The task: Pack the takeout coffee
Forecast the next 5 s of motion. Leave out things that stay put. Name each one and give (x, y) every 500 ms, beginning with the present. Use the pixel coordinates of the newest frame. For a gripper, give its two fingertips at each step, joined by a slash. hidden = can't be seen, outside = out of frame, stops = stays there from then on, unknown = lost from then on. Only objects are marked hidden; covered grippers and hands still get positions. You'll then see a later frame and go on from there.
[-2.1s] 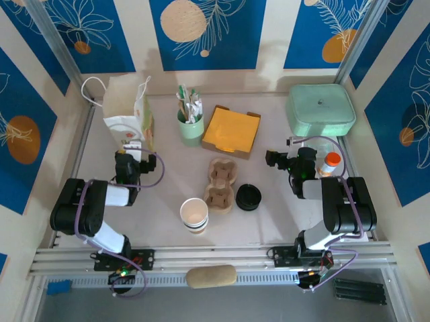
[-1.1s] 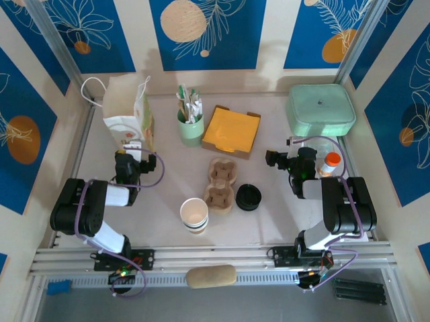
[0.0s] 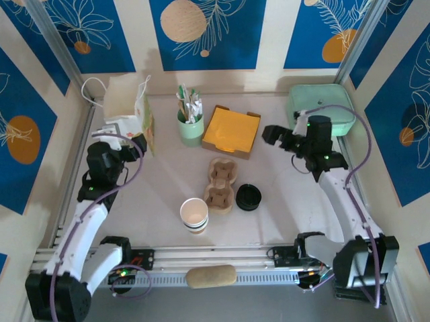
cardboard cup carrier: (220, 185) (220, 185) (220, 185) (220, 185) (220, 185) (218, 183) (207, 176) (196, 165) (191, 161) (188, 161) (185, 162)
robot's left gripper: (113, 139)/(138, 135) (123, 153)/(147, 150) (128, 159)/(151, 155) (130, 159)/(153, 155) (131, 158)/(154, 155) (132, 158)/(154, 155) stops
robot's right gripper: (266, 131)/(285, 137) (219, 185)/(238, 180) (198, 205)/(216, 197) (222, 181)/(240, 183) (223, 192)/(238, 195) (221, 196)/(234, 198) (209, 187)/(219, 189) (190, 178)/(199, 180) (181, 174)/(192, 175) (220, 153)/(233, 158) (199, 156)/(212, 160)

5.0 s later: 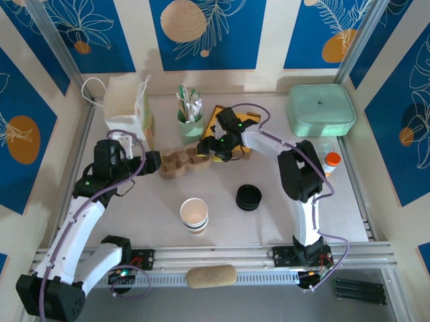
cardboard cup carrier: (185, 162) (169, 162) stops
stack of paper cups: (195, 218) (195, 218) (195, 218) (195, 218) (194, 217) (197, 207) (207, 187) (215, 170) (217, 163) stops
black paper cup: (194, 214) (194, 214) (194, 214) (194, 214) (194, 212) (198, 202) (208, 182) (216, 166) (218, 158) (219, 156) (220, 153)
robot's left gripper: (135, 158)/(158, 156) (136, 158)/(159, 156) (140, 159)/(162, 157) (141, 159)/(163, 158) (141, 158)/(163, 156) (141, 157)/(164, 156) (142, 157)/(164, 156) (143, 157)/(165, 156) (145, 158)/(167, 157) (149, 159)/(170, 159) (154, 158)/(176, 158)
robot's right gripper: (199, 156)/(213, 160) (190, 161)/(204, 164) (198, 189)/(212, 183) (199, 204)/(209, 197) (202, 202)/(205, 199) (207, 193)/(208, 193) (219, 175)/(219, 175) (233, 155)/(233, 154) (231, 150)/(231, 150) (232, 146)/(232, 146) (233, 147)/(233, 147)

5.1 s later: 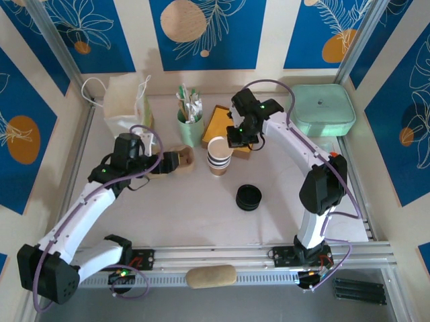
black paper cup: (220, 152) (219, 138) (212, 176) (212, 188) (214, 188) (215, 190) (213, 194) stops
robot's left gripper: (155, 158)/(176, 158) (156, 157)/(178, 158) (156, 157)/(178, 158) (157, 157)/(179, 158) (158, 157)/(180, 159) (160, 158)/(182, 160) (161, 158)/(183, 159) stops
robot's right gripper: (233, 146)/(233, 146) (233, 132)/(234, 132) (223, 167)/(223, 166) (227, 187)/(227, 187) (231, 180)/(231, 180) (227, 184)/(227, 184) (225, 189)/(228, 188) (224, 182)/(233, 180) (240, 194)/(252, 192) (237, 198)/(246, 197) (238, 197)/(247, 195)

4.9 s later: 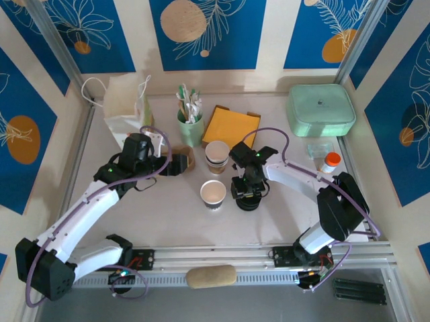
black cup lid: (249, 196) (252, 193) (256, 186) (252, 170) (223, 143) (207, 132) (199, 129) (197, 127) stops
stack of black lids: (249, 199) (252, 196) (255, 192) stops
robot's left gripper: (164, 158)/(185, 160) (164, 159)/(186, 161) (165, 159)/(187, 161) (168, 157)/(189, 159) (181, 146)/(196, 138) (186, 133)/(191, 119) (191, 131)/(192, 116) (194, 129)/(193, 114) stops
robot's right gripper: (238, 197)/(247, 195) (242, 195)/(246, 194) (248, 185)/(248, 185) (246, 169)/(246, 169) (216, 139)/(216, 139) (204, 132)/(204, 132) (198, 127)/(198, 127) (195, 125)/(195, 125) stops

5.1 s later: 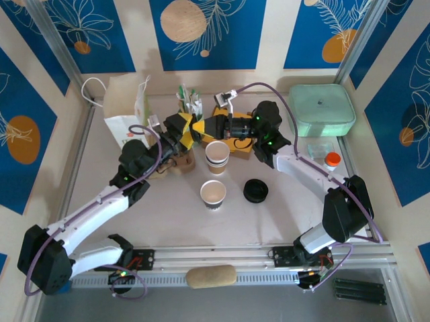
black cup lid: (196, 128) (196, 127) (196, 127) (196, 127) (197, 128) (197, 133) (196, 143) (200, 162) (210, 182) (214, 189) (214, 190)
robot's left gripper: (194, 131)/(191, 117) (194, 130)/(189, 116) (196, 129)/(191, 116) (196, 129)/(192, 116) (196, 129)/(193, 118) (196, 133)/(194, 123) (190, 142)/(194, 134) (195, 157)/(208, 157) (204, 175)/(219, 181) (208, 180)/(223, 188) (208, 181)/(223, 190)
robot's right gripper: (194, 126)/(194, 126) (195, 124)/(195, 124) (195, 124)/(195, 124) (195, 124)/(195, 124) (196, 125)/(196, 125) (198, 124)/(198, 126) (213, 131)/(214, 135) (221, 166)/(229, 169) (229, 186)/(241, 188) (240, 188)/(251, 191) (239, 189)/(250, 192)

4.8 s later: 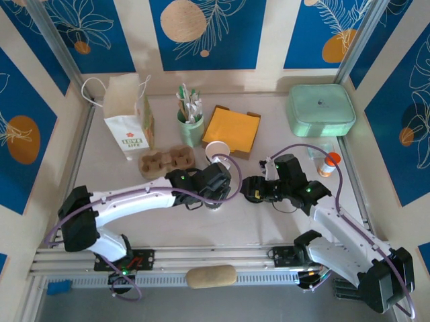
robot's left gripper: (208, 181)/(223, 190) (209, 181)/(224, 190) (207, 182)/(224, 192) (206, 180)/(227, 192) (194, 168)/(219, 178) (178, 185)/(201, 189) (181, 182)/(204, 186) (183, 184)/(205, 187) stops
robot's right gripper: (239, 189)/(251, 192) (239, 189)/(250, 192) (239, 189)/(250, 192) (239, 189)/(250, 192) (232, 188)/(245, 190) (223, 190)/(237, 191) (220, 192)/(234, 192) (221, 193)/(234, 193) (221, 194)/(234, 194) (228, 186)/(240, 187) (230, 191)/(241, 192)

